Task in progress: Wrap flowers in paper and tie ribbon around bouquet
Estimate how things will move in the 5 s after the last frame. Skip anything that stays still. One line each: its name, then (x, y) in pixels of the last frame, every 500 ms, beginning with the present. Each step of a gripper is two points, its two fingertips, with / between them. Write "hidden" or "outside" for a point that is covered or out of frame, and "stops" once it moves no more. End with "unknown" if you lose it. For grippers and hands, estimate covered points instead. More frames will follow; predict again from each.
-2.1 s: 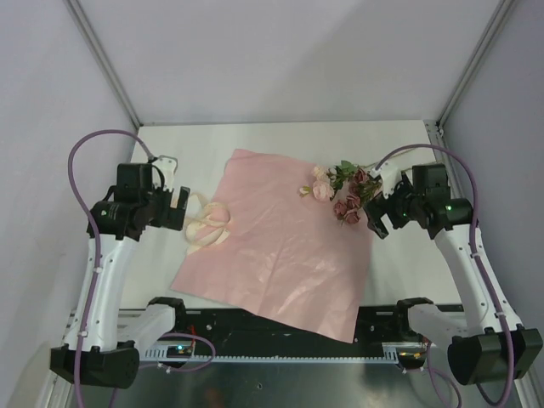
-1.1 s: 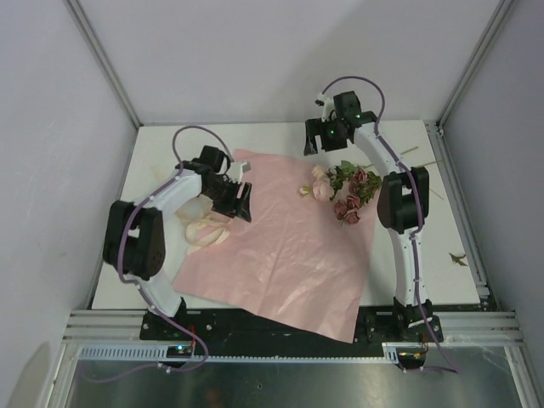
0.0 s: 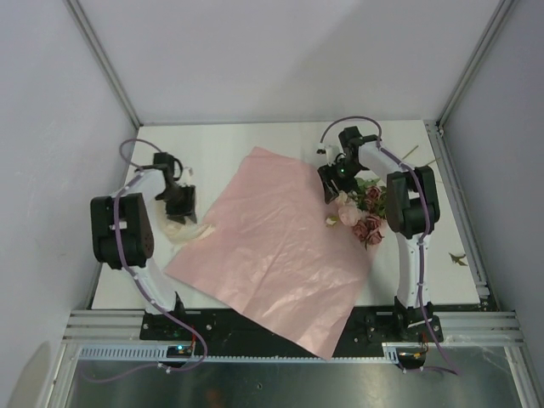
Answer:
pink wrapping paper: (277, 249) (277, 247) (276, 244) (274, 242) (272, 239) (271, 234) (270, 228) stops
cream ribbon: (178, 217) (173, 214) (169, 209) (165, 204) (161, 198) (159, 195) stops
robot's left gripper: (186, 223)/(196, 222) (189, 193)/(211, 196) (247, 220)/(259, 223) (236, 205)/(245, 205) (228, 188)/(245, 191) (219, 221)/(235, 224) (221, 220)/(233, 221) (220, 213)/(238, 213) (216, 195)/(237, 200) (219, 198)/(240, 203) (219, 205)/(240, 210)
robot's right gripper: (327, 202)/(338, 198) (326, 201)/(337, 197) (320, 197)/(330, 193) (332, 199)/(340, 197) (333, 210)/(341, 207) (321, 210)/(329, 206) (321, 206)/(329, 202) (324, 190)/(337, 185) (419, 158)/(434, 136) (421, 187)/(419, 163) (404, 196)/(398, 174)

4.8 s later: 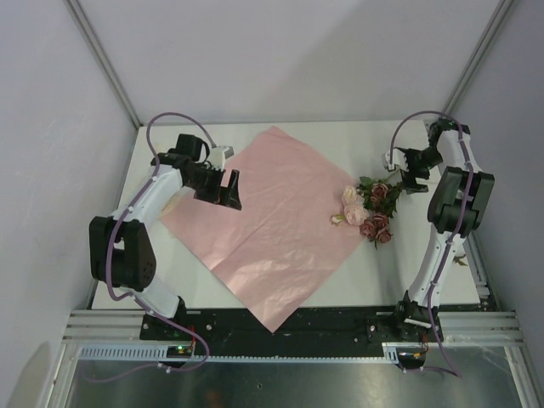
dusky pink rose bunch: (384, 202) (384, 202) (381, 187) (382, 135) (299, 118) (267, 148) (263, 156) (258, 165) stops
pale pink peony stem: (365, 196) (365, 196) (358, 180) stops
robot's left gripper: (219, 203)/(240, 208) (218, 205)/(239, 210) (216, 203)/(237, 208) (209, 198)/(232, 204) (200, 196)/(224, 198) (210, 213)/(230, 211) (214, 217)/(233, 215) (213, 215)/(233, 213) (211, 206)/(232, 208) (212, 208)/(232, 209) (213, 210)/(233, 211)
robot's right gripper: (407, 193)/(402, 170) (403, 194)/(401, 187) (416, 188)/(416, 188) (410, 146)/(410, 146) (307, 141)/(307, 141) (266, 168)/(266, 168) (264, 172)/(264, 172) (270, 174)/(286, 176) (385, 158)/(394, 136) (388, 180)/(384, 159) (379, 171)/(378, 168)

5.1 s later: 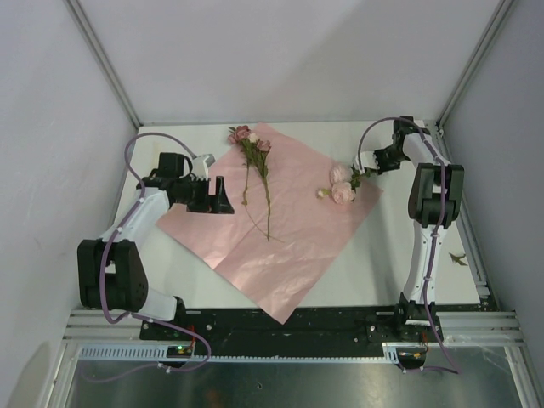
pink wrapping paper: (269, 218) (269, 220) (269, 220) (269, 220) (269, 220) (269, 220) (273, 221) (282, 222) (289, 223) stops
dusky pink rose bunch: (258, 166) (257, 167) (257, 167) (257, 167) (257, 167) (257, 167) (262, 167) (270, 168) (278, 169) stops
pale pink peony stem: (359, 177) (365, 166) (344, 104) (289, 127) (274, 148) (275, 155) (280, 157) (289, 159) (297, 160) stops
robot's left gripper: (213, 210)/(232, 211) (211, 207)/(231, 209) (209, 203)/(230, 205) (207, 204)/(228, 205) (208, 209)/(229, 210) (207, 209)/(228, 211) (198, 214)/(218, 214) (214, 226)/(225, 223) (238, 227)/(248, 224) (239, 213)/(254, 233) (258, 249)/(268, 264)
robot's right gripper: (379, 170)/(379, 170) (393, 167)/(393, 167) (362, 138)/(362, 138) (291, 153)/(291, 153) (274, 166)/(274, 166) (272, 174)/(284, 181) (310, 170)/(323, 174) (329, 193)/(339, 194) (358, 196)/(367, 197) (346, 195)/(354, 196) (317, 222)/(324, 222)

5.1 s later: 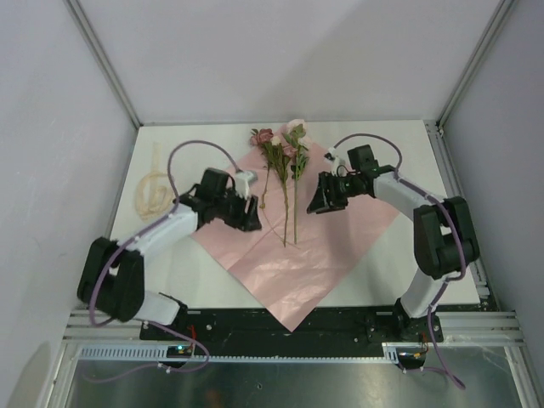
dusky pink rose bunch: (278, 169) (278, 169) (278, 169) (279, 169) (280, 168) (281, 171) (279, 186) (277, 188) (277, 186) (278, 181) (275, 177)
pale pink peony stem: (297, 160) (297, 160) (297, 160) (296, 159) (296, 158) (295, 166) (295, 179) (304, 183) (307, 183) (309, 178) (305, 173)
robot's left gripper: (250, 222)/(262, 228) (253, 197)/(264, 196) (263, 193)/(271, 191) (276, 191)/(282, 189) (282, 190)/(284, 190) (282, 191)/(283, 191) (279, 207)/(280, 207) (252, 201)/(267, 203) (235, 237)/(246, 241) (242, 233)/(246, 232) (237, 216)/(251, 228)
robot's right gripper: (308, 211)/(315, 212) (292, 189)/(301, 192) (290, 188)/(297, 192) (287, 190)/(292, 192) (287, 190)/(287, 190) (288, 200)/(288, 200) (291, 213)/(291, 213) (301, 207)/(310, 211) (327, 225)/(335, 228) (325, 226)/(330, 229) (325, 220)/(330, 223)

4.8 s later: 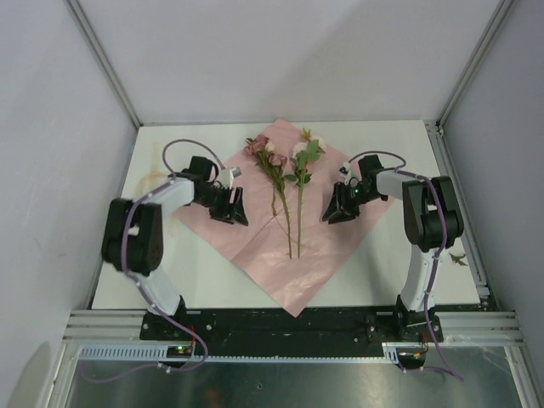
robot's left gripper: (235, 222)/(247, 224) (280, 279)/(279, 300) (297, 299)/(291, 317) (300, 304)/(296, 314) (296, 305)/(296, 305) (299, 305)/(294, 319) (302, 309)/(299, 320) (302, 314)/(302, 314) (303, 289)/(303, 289) (298, 267)/(298, 267) (278, 263)/(276, 290)
robot's right gripper: (323, 219)/(328, 222) (329, 221)/(334, 222) (331, 232)/(336, 233) (331, 232)/(336, 233) (331, 232)/(336, 233) (332, 232)/(337, 233) (332, 232)/(337, 233) (333, 234)/(338, 235) (331, 236)/(338, 236) (321, 262)/(327, 260) (325, 254)/(330, 256)

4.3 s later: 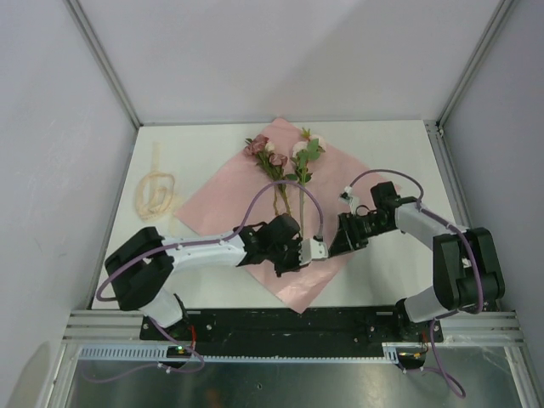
pink wrapping paper: (288, 212) (288, 212) (288, 212) (288, 212) (288, 212) (287, 212) (286, 209) (286, 205) (286, 204) (286, 201) (286, 199)
robot's left gripper: (299, 270)/(299, 270) (293, 266)/(293, 281) (268, 266)/(261, 294) (281, 264)/(276, 288) (286, 271)/(282, 289) (282, 284)/(282, 284) (281, 277)/(281, 277) (284, 266)/(284, 266) (283, 263)/(283, 263) (264, 249)/(270, 257) (252, 244)/(262, 250)
robot's right gripper: (327, 255)/(333, 253) (323, 254)/(328, 256) (318, 253)/(322, 255) (310, 261)/(310, 262) (309, 265)/(309, 265) (307, 262)/(310, 263) (323, 239)/(328, 233) (322, 275)/(321, 256) (309, 270)/(308, 265) (302, 247)/(302, 247) (303, 234)/(303, 234)

